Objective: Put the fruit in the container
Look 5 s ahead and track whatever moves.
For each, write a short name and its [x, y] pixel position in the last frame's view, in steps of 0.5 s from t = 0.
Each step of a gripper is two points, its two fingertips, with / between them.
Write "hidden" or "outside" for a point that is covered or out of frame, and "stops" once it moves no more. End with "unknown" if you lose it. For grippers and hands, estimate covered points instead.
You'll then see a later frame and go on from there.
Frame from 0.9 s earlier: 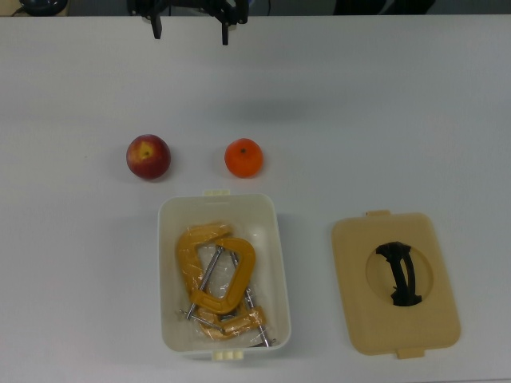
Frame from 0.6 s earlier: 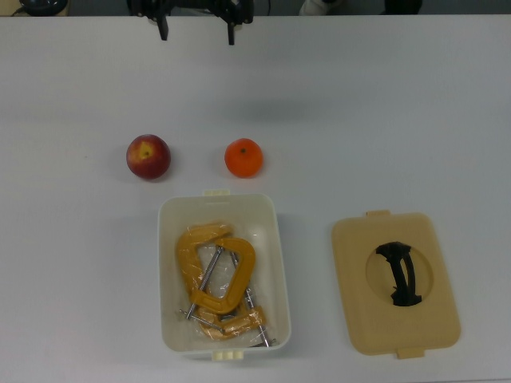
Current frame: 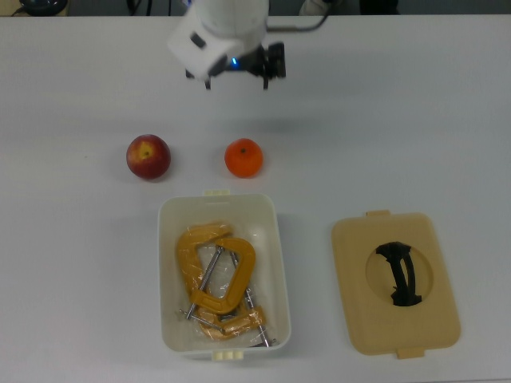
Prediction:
orange tangerine: [244, 158] [244, 158] [244, 158] [241, 148] [242, 169] [241, 215] [241, 235] stops
red apple: [148, 156] [148, 156] [148, 156] [148, 156] [148, 156] [148, 156] [148, 156] [148, 156] [152, 156] [146, 159] [136, 161]
gripper: [211, 84]/[263, 84] [214, 125]/[261, 124] [227, 155]/[271, 154] [227, 158]/[265, 158] [208, 150]/[256, 153] [218, 219]/[265, 225] [189, 178]/[243, 189] [133, 138]/[184, 134] [139, 162]/[185, 155] [121, 157]/[167, 153] [117, 156]/[154, 153]

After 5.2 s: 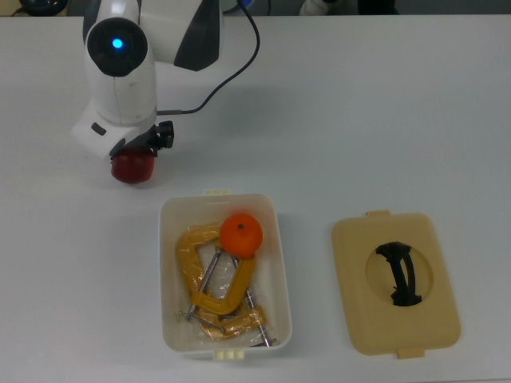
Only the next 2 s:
red apple: [133, 162] [148, 156] [196, 250] stops
gripper: [116, 156]/[153, 153] [124, 145]/[171, 148] [178, 240]/[224, 245] [164, 200]/[220, 210] [148, 59]/[207, 69]

